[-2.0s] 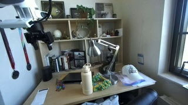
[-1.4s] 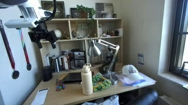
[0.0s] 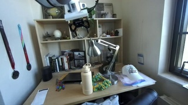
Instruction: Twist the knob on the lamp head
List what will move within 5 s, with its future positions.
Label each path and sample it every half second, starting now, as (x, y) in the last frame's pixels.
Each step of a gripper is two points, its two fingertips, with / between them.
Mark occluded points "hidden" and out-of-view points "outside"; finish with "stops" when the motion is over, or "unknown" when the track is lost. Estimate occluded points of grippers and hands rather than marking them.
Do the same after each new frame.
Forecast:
gripper: (88, 33)/(77, 35) (90, 35)/(80, 38) (91, 36)/(82, 39) (93, 38)/(84, 40) (94, 38)/(85, 40) (92, 39)/(88, 40) (92, 39)/(91, 39) stops

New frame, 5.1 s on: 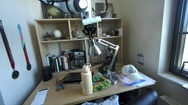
gripper: (92, 38)/(90, 39) (92, 38)/(90, 39) (92, 38)/(91, 39) (92, 38)/(91, 39) (92, 38)/(91, 39) (93, 38)/(92, 38) (94, 38)/(92, 38) (94, 37)/(93, 38) (96, 37)/(92, 38) (98, 33)/(89, 35) (97, 30)/(87, 33)

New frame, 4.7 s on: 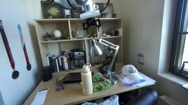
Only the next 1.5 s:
gripper: (98, 31)/(89, 34) (95, 31)/(85, 33) (91, 34)/(80, 37) (87, 39)/(76, 41)

